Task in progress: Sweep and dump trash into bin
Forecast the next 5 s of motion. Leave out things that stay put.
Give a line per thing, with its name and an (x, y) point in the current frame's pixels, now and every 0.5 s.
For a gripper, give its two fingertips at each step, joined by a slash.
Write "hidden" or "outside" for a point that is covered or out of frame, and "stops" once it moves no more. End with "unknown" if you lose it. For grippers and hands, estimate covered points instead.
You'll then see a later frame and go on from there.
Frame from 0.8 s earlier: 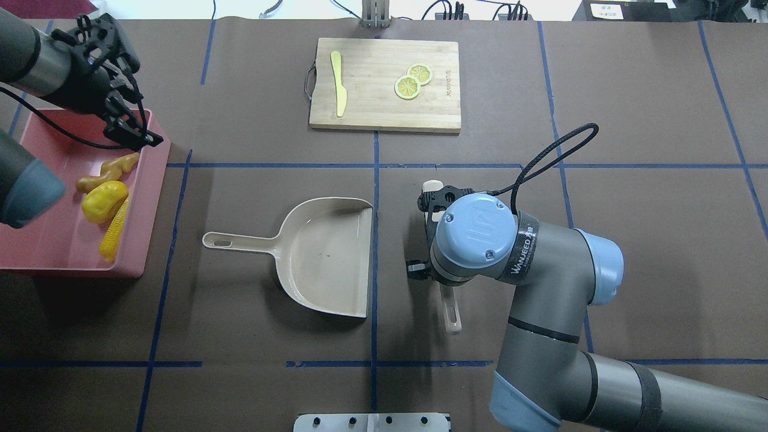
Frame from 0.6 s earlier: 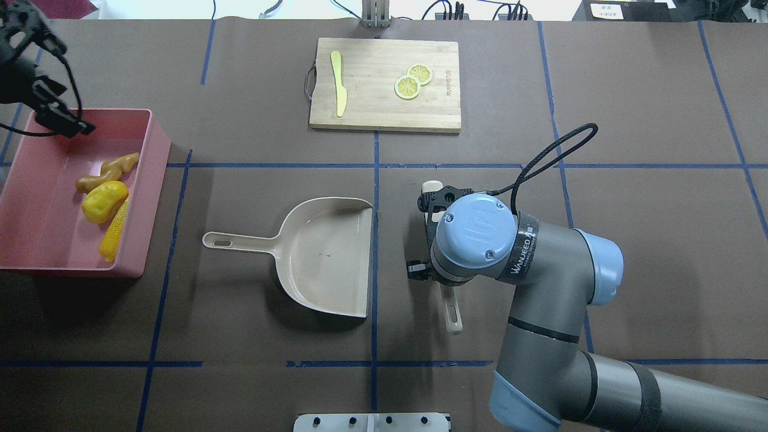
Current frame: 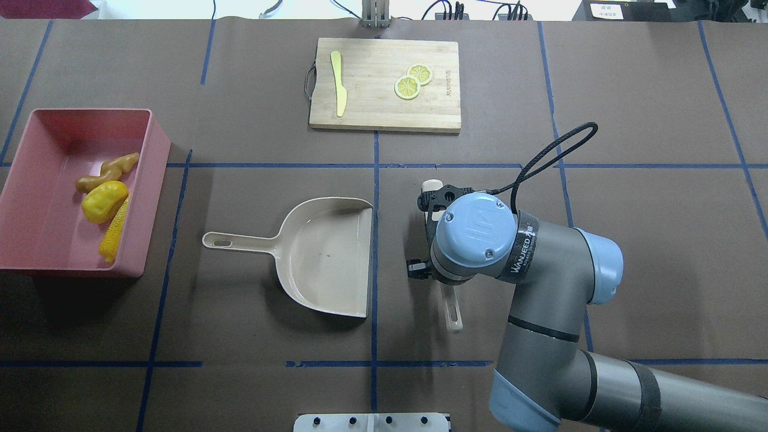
white hand brush with black bristles: (439, 247) (444, 238) (470, 208) (561, 176) (616, 191) (668, 210) (720, 228) (729, 234) stops
robot's right gripper: (440, 277)/(453, 276) (441, 270)/(454, 269) (471, 239)/(484, 237) (561, 206)/(575, 203) (664, 222)/(678, 219) (723, 252)/(738, 250) (734, 263)/(748, 262) (747, 275)/(760, 274) (745, 270)/(762, 270) outside outside

